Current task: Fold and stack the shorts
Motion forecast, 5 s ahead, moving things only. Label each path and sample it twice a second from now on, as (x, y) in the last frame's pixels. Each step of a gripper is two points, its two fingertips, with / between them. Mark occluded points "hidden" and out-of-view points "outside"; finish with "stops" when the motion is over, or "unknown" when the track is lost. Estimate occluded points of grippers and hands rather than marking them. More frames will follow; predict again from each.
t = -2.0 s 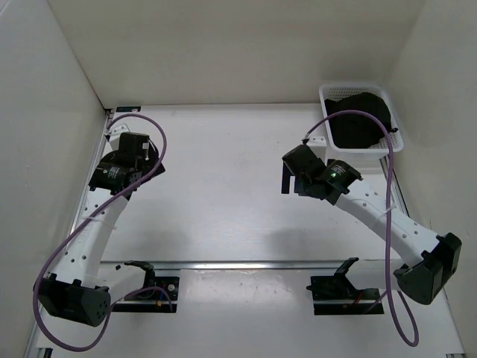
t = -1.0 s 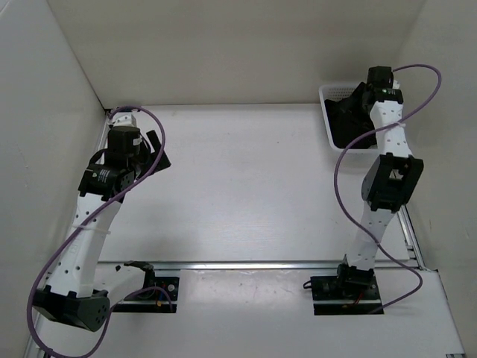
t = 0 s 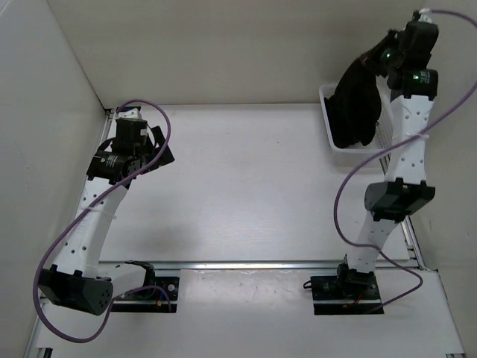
black shorts: (356, 102) (271, 151) (253, 202) (252, 203) (267, 194) (286, 166) (301, 170) (302, 171) (246, 136) (229, 168) (234, 182)
robot's left gripper: (144, 166)/(169, 156) (125, 149)/(152, 136) (159, 186)/(183, 178) (137, 206)/(158, 189) (131, 205)/(151, 186) (191, 197)/(210, 193) (223, 196)/(246, 194) (241, 179)/(241, 179) (184, 91)/(184, 91) (184, 103)/(201, 97) (182, 164)/(200, 159)
robot's right gripper: (360, 56)/(360, 56) (308, 67)/(308, 67) (295, 151)/(308, 155) (201, 235)/(225, 223) (239, 211)/(239, 211) (320, 138)/(320, 138) (327, 134)/(327, 134) (333, 141)/(333, 141) (336, 125)/(336, 125) (316, 145)/(316, 145) (301, 172)/(301, 172)

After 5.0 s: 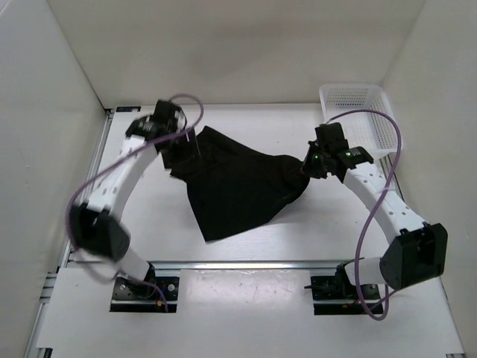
black shorts: (235, 183) (235, 185) (238, 188) (239, 187) (241, 181) (246, 133) (257, 173) (256, 194) (256, 194) (256, 194) (251, 193)
robot's left gripper: (184, 170)/(202, 164) (196, 233)/(216, 225) (201, 231)/(216, 226) (208, 235)/(216, 233) (204, 199)/(204, 199) (160, 88)/(160, 88) (177, 194)/(181, 192) (176, 178)/(182, 175) (199, 155)/(220, 151) (214, 152)/(224, 150) (213, 152)/(213, 152)
robot's right gripper: (301, 172)/(301, 172) (303, 181)/(303, 181) (309, 184)/(309, 184) (311, 183)/(311, 183) (311, 178)/(311, 178) (311, 93)/(311, 93) (312, 201)/(322, 205) (320, 193)/(320, 193) (300, 186)/(319, 193) (298, 189)/(311, 194) (294, 190)/(305, 194)

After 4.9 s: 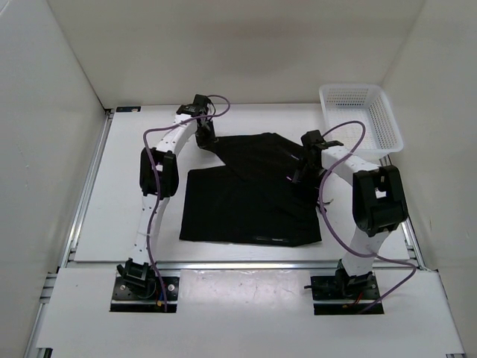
black shorts: (255, 194) (231, 189) (227, 188) (227, 188) (227, 188) (226, 190) (233, 169) (217, 159) (203, 180) (223, 187) (227, 171)
robot's left gripper: (215, 152)/(215, 152) (189, 137)/(189, 137) (149, 164)/(168, 154) (151, 236)/(168, 221) (160, 241)/(173, 227) (167, 232)/(167, 232) (161, 196)/(161, 196) (111, 114)/(111, 114) (110, 117)/(110, 117) (168, 128)/(168, 128) (174, 112)/(174, 112)
robot's right gripper: (295, 189)/(307, 194) (277, 186)/(279, 186) (286, 164)/(308, 172) (291, 216)/(309, 227) (283, 216)/(300, 230) (276, 226)/(287, 234) (286, 197)/(286, 197) (309, 133)/(309, 133) (323, 147)/(323, 147) (292, 153)/(292, 153) (286, 136)/(286, 136)

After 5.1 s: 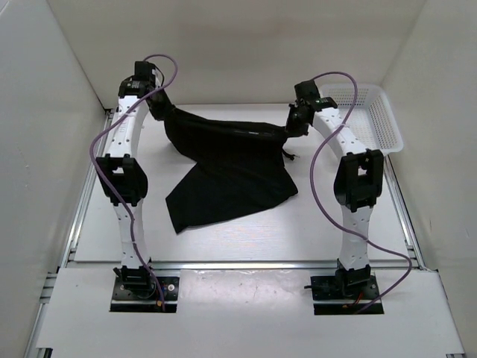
black shorts: (228, 169) (234, 191) (231, 202) (231, 202) (230, 199) (226, 189) (222, 195) (220, 199) (219, 199) (220, 196) (221, 187)
robot's left gripper: (175, 118)/(175, 118) (179, 184)/(179, 184) (164, 230)/(184, 217) (167, 238)/(185, 226) (183, 235)/(183, 235) (156, 147)/(156, 147) (159, 231)/(167, 224) (158, 234)/(176, 218) (172, 227)/(172, 227) stops
robot's right gripper: (288, 136)/(288, 136) (304, 171)/(304, 171) (297, 209)/(319, 213) (296, 199)/(315, 208) (300, 205)/(300, 205) (296, 150)/(296, 150) (288, 206)/(300, 211) (282, 196)/(301, 206) (279, 198)/(291, 205) (279, 197)/(295, 209) (278, 199)/(278, 199)

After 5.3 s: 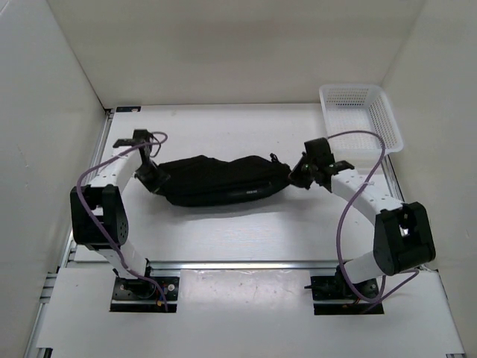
black shorts: (222, 181) (223, 134) (226, 194) (227, 215) (226, 215) (232, 213) (248, 199) (240, 196) (228, 200) stops
robot's left gripper: (168, 195)/(168, 195) (162, 118)/(162, 118) (163, 213)/(166, 211) (155, 202)/(158, 199) (156, 207)/(159, 205) (156, 209)/(160, 207) (175, 210)/(175, 210) (193, 213)/(193, 213) (195, 212)/(195, 212) (165, 203)/(185, 191) (177, 189)/(194, 183)
robot's right gripper: (287, 179)/(287, 179) (307, 116)/(308, 117) (304, 198)/(320, 209) (298, 209)/(317, 223) (284, 221)/(301, 231) (298, 224)/(298, 224) (316, 185)/(316, 185) (282, 170)/(282, 170) (233, 177)/(233, 176) (202, 190)/(226, 179) (251, 188)/(254, 188)

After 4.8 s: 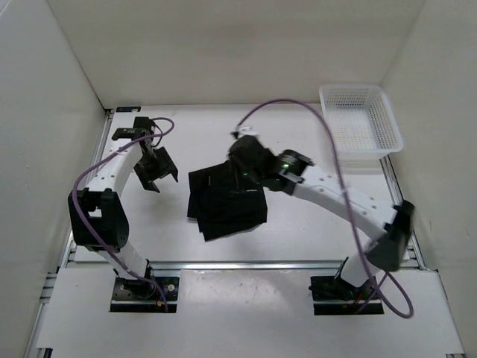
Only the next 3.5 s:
black shorts: (227, 200) (227, 200) (225, 200) (224, 200) (224, 200) (226, 194) (231, 184) (234, 179)
robot's left gripper: (160, 190)/(177, 181) (195, 194)/(217, 190) (210, 187)/(211, 187) (183, 195)/(202, 190) (199, 184)/(199, 184) (202, 179)/(202, 179) (191, 153)/(208, 149) unknown
robot's right gripper: (234, 181)/(243, 179) (250, 205)/(266, 203) (262, 199)/(280, 200) (263, 200)/(280, 201) (250, 198)/(252, 198) (250, 196)/(252, 196) (255, 148)/(280, 153) unknown

